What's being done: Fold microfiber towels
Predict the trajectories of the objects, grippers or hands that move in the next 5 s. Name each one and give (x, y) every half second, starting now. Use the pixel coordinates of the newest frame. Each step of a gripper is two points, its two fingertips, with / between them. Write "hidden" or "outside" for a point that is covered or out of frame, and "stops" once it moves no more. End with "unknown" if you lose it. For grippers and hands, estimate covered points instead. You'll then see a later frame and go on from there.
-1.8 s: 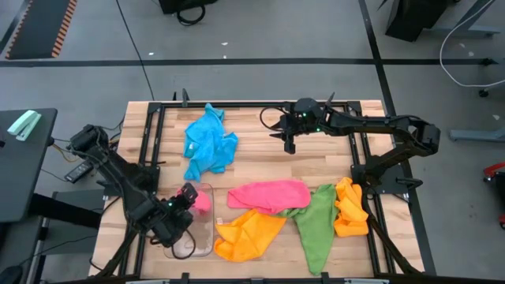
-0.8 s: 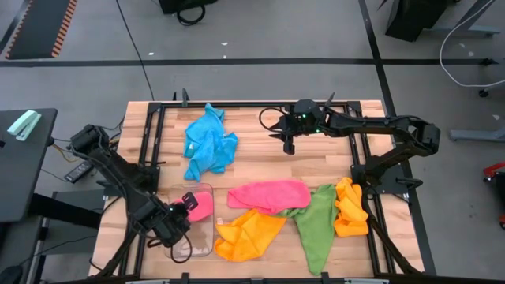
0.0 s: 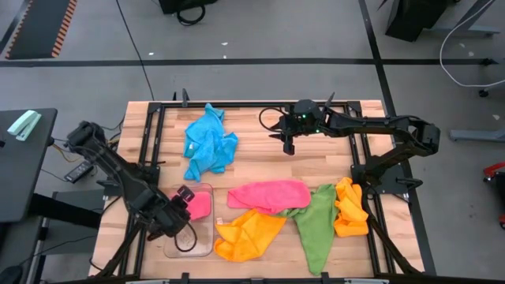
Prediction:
folded pink towel: (192, 205) (192, 205) (192, 205) (200, 203) (206, 201) (206, 201) (205, 201) (202, 201) (200, 202) stops
clear plastic bin: (189, 220) (189, 220) (189, 220) (196, 218) (200, 216) (200, 216) (201, 215) (201, 213) stops
robot's left gripper: (185, 211)/(179, 218) (199, 208)/(197, 214) (197, 211)/(196, 216) (209, 210)/(208, 214) (207, 206)/(206, 209) (199, 208)/(193, 216) (206, 204)/(202, 209) (188, 207)/(188, 208) (190, 204)/(184, 211) (191, 202)/(186, 209) (194, 196)/(191, 203)
robot's right gripper: (269, 137)/(270, 130) (267, 144)/(267, 137) (267, 144)/(267, 137) (267, 146)/(267, 139) (266, 145)/(266, 138) (265, 145)/(265, 138) (265, 150)/(264, 143) stops

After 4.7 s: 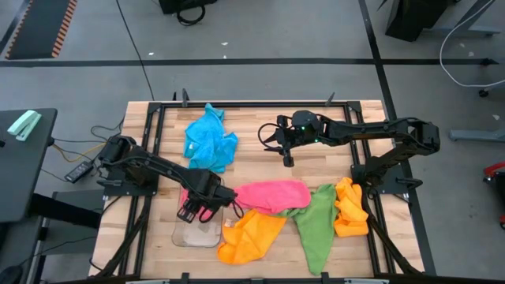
robot's left gripper: (197, 198)/(193, 205) (190, 197)/(187, 204) (189, 199)/(186, 205) (196, 202)/(194, 207) (203, 196)/(201, 202) (221, 196)/(219, 208) (218, 196)/(216, 206) (218, 192)/(217, 203) (215, 197)/(214, 207) stops

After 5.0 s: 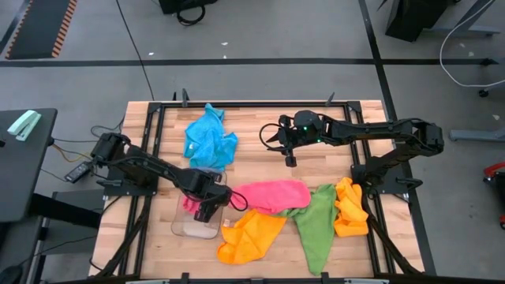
robot's left gripper: (217, 198)/(214, 208) (214, 201)/(212, 207) (216, 201)/(216, 201) (221, 190)/(221, 191) (220, 185)/(219, 192) (207, 189)/(205, 198) (211, 190)/(210, 196) (212, 176)/(211, 180) (229, 163)/(229, 164) (243, 162)/(243, 162) (248, 164)/(248, 165)
robot's right gripper: (267, 150)/(267, 143) (267, 150)/(267, 143) (268, 151)/(267, 143) (268, 151)/(267, 143) (268, 151)/(267, 144) (268, 151)/(267, 143) (268, 153)/(267, 145) (266, 158)/(265, 151) (267, 169)/(265, 162) (270, 176)/(270, 171) (275, 184)/(275, 180)

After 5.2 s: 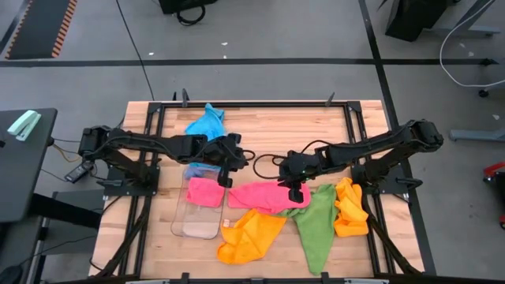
loose pink towel: (270, 196) (270, 196) (270, 196) (270, 196) (270, 195) (269, 191) (270, 179) (274, 164) stops
robot's left gripper: (248, 163)/(248, 163) (248, 166)/(248, 166) (249, 166)/(249, 166) (245, 160)/(245, 161) (242, 161)/(242, 163) (240, 158)/(239, 160) (237, 159)/(237, 161) (234, 160)/(233, 162) stops
robot's right gripper: (279, 186)/(279, 182) (294, 208)/(293, 203) (278, 210)/(277, 201) (268, 211)/(266, 202) (270, 206)/(269, 206) (269, 178)/(269, 178) (273, 147)/(273, 147) (277, 128)/(277, 128) (274, 130)/(274, 129) (268, 136)/(268, 136) (267, 136)/(267, 136)

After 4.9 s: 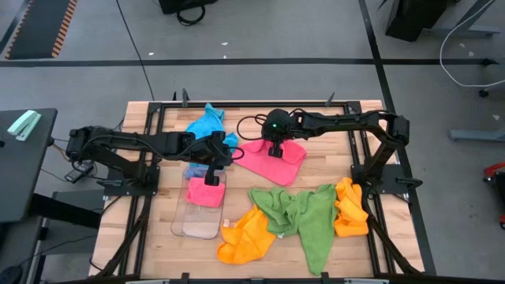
robot's right gripper: (267, 136)/(268, 136) (268, 134)/(269, 131) (270, 141)/(271, 135) (270, 148)/(271, 142) (272, 145)/(273, 140) (271, 147)/(272, 142) (272, 149)/(273, 143) (273, 147)/(273, 145) (272, 147)/(273, 144) (273, 144)/(274, 143) (270, 142)/(271, 141)

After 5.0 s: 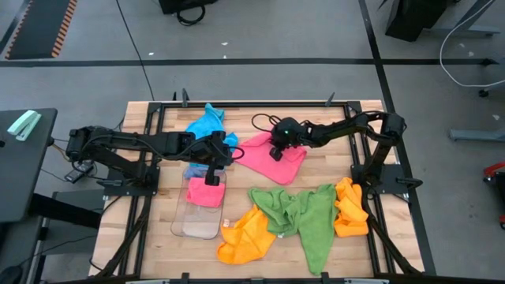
robot's right gripper: (270, 142)/(271, 141) (272, 143)/(273, 142) (273, 143)/(274, 142) (274, 144)/(275, 143) (274, 143)/(274, 143) (267, 132)/(267, 131) (265, 120)/(265, 120) (256, 133)/(256, 133) (243, 152)/(243, 152) (235, 159)/(235, 158) (237, 162)/(237, 157)

